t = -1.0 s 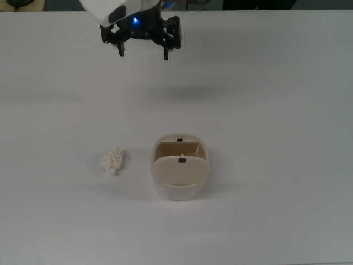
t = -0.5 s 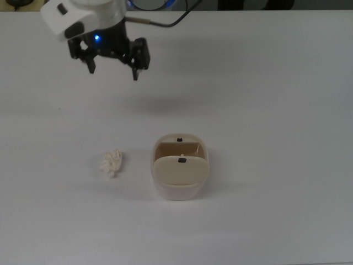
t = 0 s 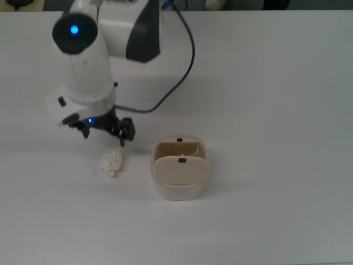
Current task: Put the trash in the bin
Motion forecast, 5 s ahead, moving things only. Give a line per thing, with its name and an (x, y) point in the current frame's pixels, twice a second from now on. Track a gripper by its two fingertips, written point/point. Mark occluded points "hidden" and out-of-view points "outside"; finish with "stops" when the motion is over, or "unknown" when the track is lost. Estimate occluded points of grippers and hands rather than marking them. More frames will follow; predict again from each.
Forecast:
crumpled white tissue: (111, 163) (111, 162) (110, 162) (95, 159) (130, 137) (176, 136) hidden hidden hidden hidden hidden
gripper: (89, 134)/(122, 141) (90, 152)/(122, 160) (101, 156)/(121, 161) (91, 155)/(104, 159) (123, 134)/(138, 136) (169, 134)/(186, 134) (163, 130)/(201, 131) (147, 102)/(187, 104) (104, 22)/(148, 26) (99, 17)/(143, 20) (104, 18)/(148, 20)

